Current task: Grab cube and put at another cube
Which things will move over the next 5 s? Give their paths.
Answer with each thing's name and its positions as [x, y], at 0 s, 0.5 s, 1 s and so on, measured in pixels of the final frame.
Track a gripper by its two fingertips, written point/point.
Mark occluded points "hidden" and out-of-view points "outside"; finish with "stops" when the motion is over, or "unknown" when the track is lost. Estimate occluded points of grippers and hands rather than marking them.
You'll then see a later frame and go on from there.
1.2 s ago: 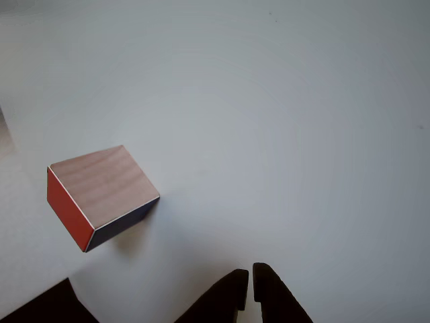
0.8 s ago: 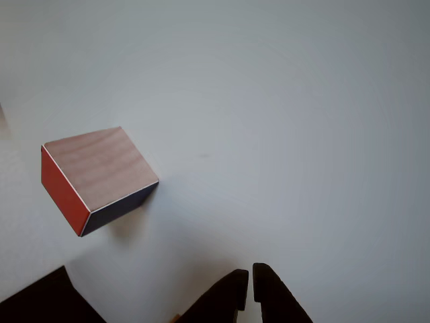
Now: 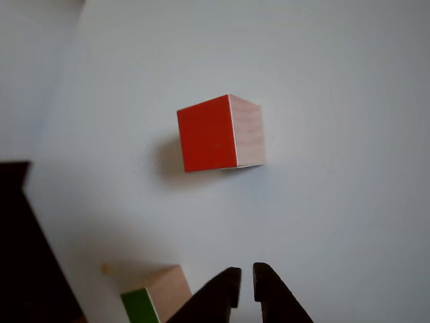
green-topped wooden cube: [159, 301] [157, 251] [154, 200] [160, 208] [176, 198] [161, 222] [166, 252] [181, 278] [184, 279] stops
black robot gripper: [236, 269]/[259, 264] [159, 270]/[260, 262] [82, 272]/[260, 261] [66, 272]/[261, 260] [57, 274]/[261, 260] [59, 274]/[261, 260] [62, 273]/[261, 260] [89, 269]/[261, 260] [109, 267]/[261, 260] stops

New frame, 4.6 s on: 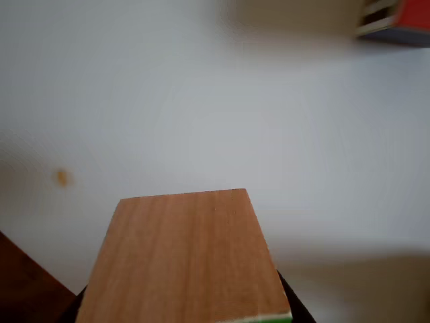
green-topped wooden cube: [184, 279] [184, 279] [184, 279] [184, 279] [184, 279] [184, 279] [183, 277] [171, 264] [206, 130] [306, 152] [236, 207]
black robot gripper: [112, 267]/[261, 260] [112, 267]/[261, 260] [112, 267]/[261, 260] [112, 267]/[261, 260] [112, 267]/[261, 260] [112, 267]/[261, 260] [110, 267]/[261, 260] [65, 271]/[261, 260] [65, 272]/[261, 260] [90, 269]/[259, 264] [201, 267]/[259, 264]

